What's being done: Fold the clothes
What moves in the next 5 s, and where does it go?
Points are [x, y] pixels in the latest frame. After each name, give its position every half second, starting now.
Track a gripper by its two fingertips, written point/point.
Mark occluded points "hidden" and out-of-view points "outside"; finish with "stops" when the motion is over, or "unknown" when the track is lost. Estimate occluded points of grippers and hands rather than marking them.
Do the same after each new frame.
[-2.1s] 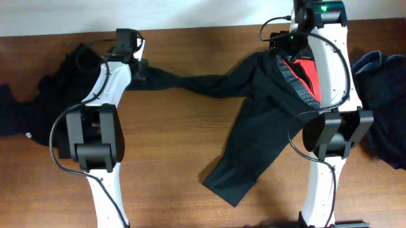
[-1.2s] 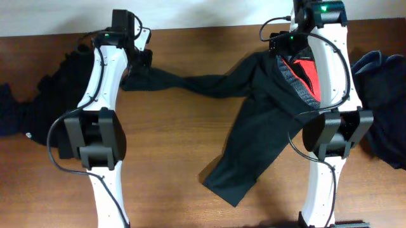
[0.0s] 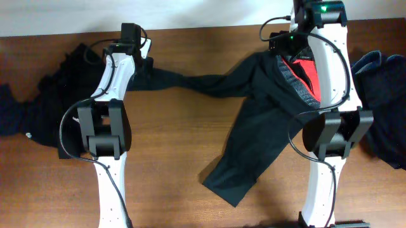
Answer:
robot's left gripper: [143, 70]/[143, 70] [143, 70]/[143, 70] [143, 70]/[143, 70] [143, 70]/[143, 70] [143, 70]/[143, 70] [142, 70]/[142, 70] [140, 67]/[140, 67] [117, 61]/[143, 66] [117, 48]/[147, 50] [133, 53]/[164, 56] [160, 39]/[195, 49]
robot's right gripper: [272, 55]/[302, 57] [265, 63]/[292, 65] [263, 56]/[283, 57] [261, 59]/[277, 59] [269, 51]/[269, 51] [292, 48]/[292, 48] [293, 42]/[302, 44] [285, 46]/[309, 53] [298, 32]/[326, 40] [301, 52]/[333, 61] [309, 82]/[345, 93]

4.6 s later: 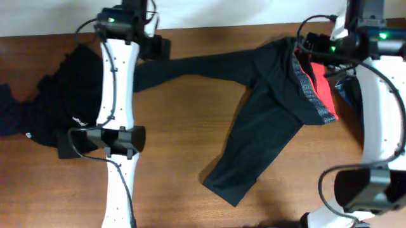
black leggings with red waistband: [256, 104] [256, 104] [256, 104] [256, 104] [256, 104] [256, 104] [256, 104] [256, 104] [253, 103] [248, 101] [243, 96]
robot's left gripper: [139, 52]/[170, 56] [157, 38]/[194, 49] [167, 101]/[200, 115] [186, 154]/[210, 168] [208, 163]/[224, 183] [211, 169]/[223, 187] [214, 171]/[223, 185] [211, 174]/[219, 186] [203, 175]/[203, 175] [179, 135]/[179, 135] [158, 116]/[158, 116]
robot's right gripper: [301, 55]/[333, 64] [312, 84]/[349, 95] [322, 85]/[362, 98] [347, 71]/[383, 90] [337, 65]/[369, 82] [335, 63]/[366, 80] stops

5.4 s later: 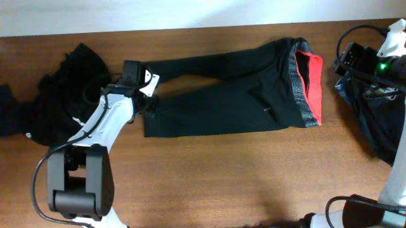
robot's left gripper: [146, 105]/[149, 106] [137, 114]/[163, 119] [152, 120]/[168, 120] [131, 119]/[146, 115] [140, 126]/[152, 122] [144, 132]/[153, 129] [148, 129]/[148, 129] [141, 116]/[141, 116] [160, 109]/[160, 109] [180, 101]/[206, 116] [165, 103]/[192, 111]

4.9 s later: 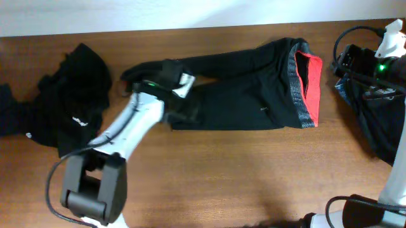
black leggings with red waistband: [243, 88] [243, 88] [243, 88] [243, 88] [242, 89] [238, 89] [235, 90] stops
robot's left gripper: [169, 102]/[196, 112] [165, 108]/[188, 110] [167, 116]/[188, 116] [173, 118]/[183, 117] [170, 117]/[172, 117] [137, 118]/[140, 118] [117, 122]/[120, 122] [94, 125]/[124, 124] [100, 108]/[130, 105] [114, 84]/[142, 81] [124, 66]/[152, 57]
robot's right gripper: [331, 65]/[363, 80] [331, 65]/[363, 80] [331, 65]/[363, 80] [331, 64]/[363, 79] [332, 64]/[363, 79] [332, 64]/[363, 79] [332, 64]/[363, 79] [332, 64]/[363, 79] [313, 66]/[346, 73] [274, 57]/[306, 55] [284, 32]/[314, 45]

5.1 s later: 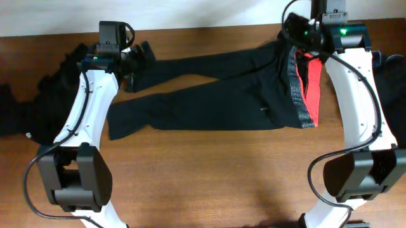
robot's left gripper: [125, 68]/[151, 54] [137, 80]/[150, 61] [129, 63]/[131, 37] [137, 84]/[141, 61] [137, 86]/[141, 63] [137, 86]/[141, 64] stops
robot's right gripper: [286, 29]/[315, 45] [286, 36]/[307, 56] [293, 19]/[304, 46] [293, 35]/[303, 59] [315, 47]/[319, 70] [306, 54]/[307, 68] [310, 50]/[310, 50] [304, 45]/[307, 58] [312, 48]/[316, 62] [311, 55]/[312, 57] [313, 45]/[313, 46]

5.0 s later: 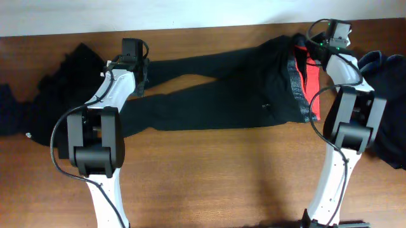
robot's left gripper: [136, 89]/[140, 66] [136, 89]/[140, 67] [136, 91]/[140, 68] [135, 89]/[140, 76] [130, 90]/[142, 71] [133, 79]/[138, 65] [133, 75]/[137, 64] [135, 79]/[139, 69] stops
robot's right gripper: [313, 45]/[313, 46] [324, 37]/[324, 38] [328, 37]/[329, 38] [322, 44]/[326, 48] [306, 41]/[315, 51] [297, 36]/[308, 47] [303, 24]/[313, 36] [297, 26]/[308, 38] [295, 25]/[302, 42] [297, 32]/[300, 50] [300, 33]/[302, 49]

